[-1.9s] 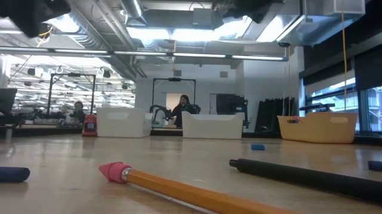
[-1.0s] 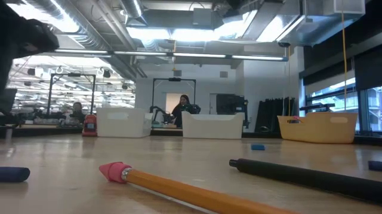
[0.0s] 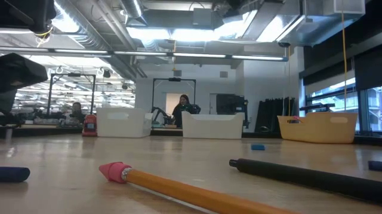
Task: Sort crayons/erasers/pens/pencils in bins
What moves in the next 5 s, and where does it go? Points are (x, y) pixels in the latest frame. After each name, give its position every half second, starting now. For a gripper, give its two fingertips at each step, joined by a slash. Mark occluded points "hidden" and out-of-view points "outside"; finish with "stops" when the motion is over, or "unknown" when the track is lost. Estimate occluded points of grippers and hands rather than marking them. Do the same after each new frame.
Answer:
dark blue pen: (13, 174) (15, 173) (18, 172) (23, 154) (55, 111) (117, 66) (156, 61) (177, 71) (190, 84) (200, 96) (199, 102)
robot's left gripper: outside outside outside outside (10, 109)/(9, 109) (106, 59)/(106, 59) (153, 60)/(153, 60) (181, 55)/(181, 55) (199, 74)/(199, 74) (199, 97)/(199, 97) (196, 104)/(196, 104)
robot's right gripper: outside outside outside outside outside outside outside/(229, 5) (226, 21)/(227, 25) (229, 32)/(230, 34) (230, 35)/(232, 37) (230, 35)/(232, 37)

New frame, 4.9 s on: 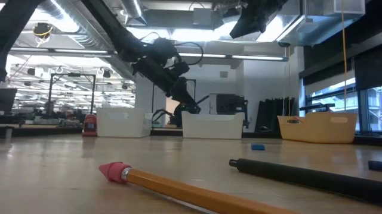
robot's left gripper: (196, 104)/(196, 104) (194, 106)/(194, 106) (194, 106)/(195, 106) (195, 89)/(196, 88) (159, 59)/(160, 57) (98, 61)/(99, 57) (92, 50)/(92, 46) (116, 19)/(116, 12) (114, 9)/(114, 1) (110, 5)/outside outside
robot's right gripper: (230, 35)/(232, 37) (230, 35)/(232, 37) (230, 35)/(232, 37) (230, 35)/(232, 37) (230, 34)/(231, 36) (233, 21)/(232, 25) (267, 6)/(265, 15) outside outside outside (377, 77)/(370, 86)

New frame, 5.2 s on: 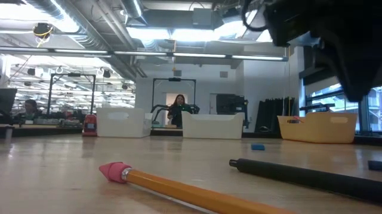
dark blue pen: (375, 166) (375, 166) (375, 166) (375, 166) (375, 166) (375, 166) (371, 163) (340, 140) (285, 105) (236, 80) (212, 82)
robot's left gripper: outside outside outside outside outside outside outside outside outside outside (152, 1)/outside
robot's right gripper: (363, 98)/(358, 104) outside/(378, 148) (381, 158)/(374, 157) outside outside outside (373, 176)/(371, 175) (303, 142)/(302, 142) (241, 92)/(241, 92) (218, 75)/(218, 75) (201, 75)/(201, 75)

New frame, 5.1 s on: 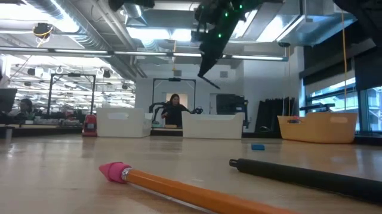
dark blue pen: (209, 82) (212, 108) (212, 120) hidden hidden hidden hidden hidden hidden hidden hidden
robot's left gripper: (153, 5)/outside (156, 28)/(159, 26) (155, 31)/(158, 29) (156, 31)/(158, 29) (156, 31)/(158, 29) (144, 34)/(147, 30) (85, 35)/(88, 29) (80, 23)/(81, 17) outside outside outside
robot's right gripper: (200, 76)/(200, 76) (203, 103)/(203, 103) (203, 118)/(203, 118) (203, 119)/(204, 118) (208, 100)/(209, 100) (220, 34)/(219, 39) outside/(228, 2) outside outside outside outside/(300, 9)

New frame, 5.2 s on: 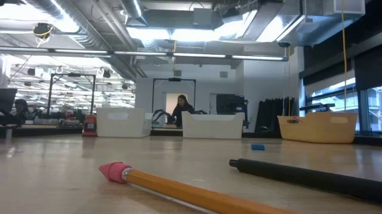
robot's right gripper: outside/(261, 2) outside outside stops

